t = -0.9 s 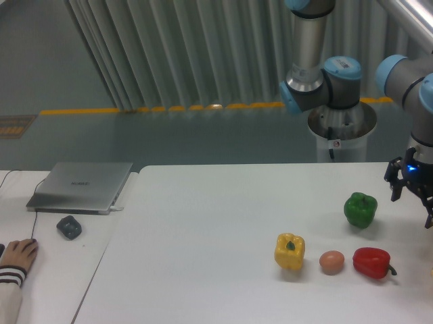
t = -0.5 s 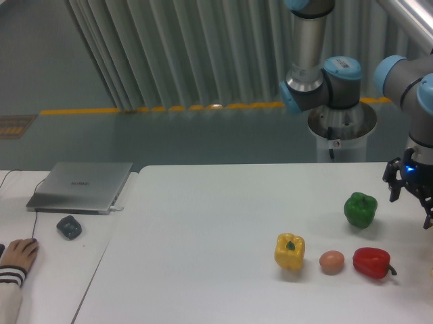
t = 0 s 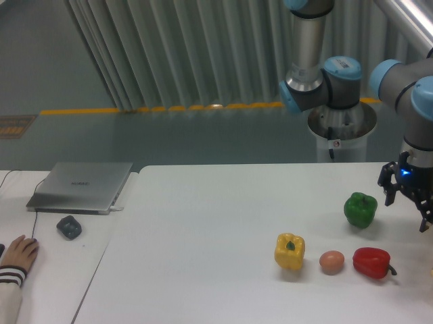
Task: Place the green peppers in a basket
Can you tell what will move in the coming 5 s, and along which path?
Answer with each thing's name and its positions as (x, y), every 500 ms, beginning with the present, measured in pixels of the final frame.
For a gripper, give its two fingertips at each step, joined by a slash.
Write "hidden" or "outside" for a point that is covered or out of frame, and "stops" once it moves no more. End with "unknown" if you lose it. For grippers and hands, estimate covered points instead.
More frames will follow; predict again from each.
gripper: (423, 228)/(390, 204) (427, 231)/(390, 210) (417, 235)/(376, 216) (414, 238)/(373, 219) (411, 237)/(370, 220) (412, 232)/(369, 218) (377, 222)/(343, 204) (366, 216)/(337, 197) (368, 213)/(341, 193) (370, 214)/(342, 195) (370, 218)/(342, 200)

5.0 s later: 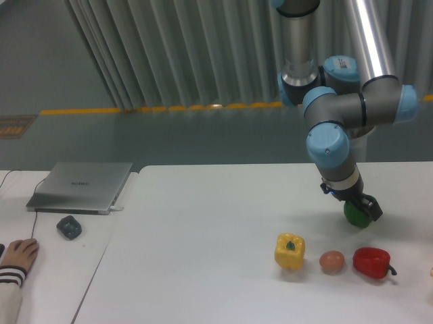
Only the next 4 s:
green bell pepper: (360, 210) (361, 210) (371, 209) (405, 220) hidden hidden hidden hidden hidden
gripper: (370, 218)/(342, 200) (370, 215)/(353, 204) (375, 208)/(364, 202) (409, 223)/(394, 217) outside outside outside outside outside

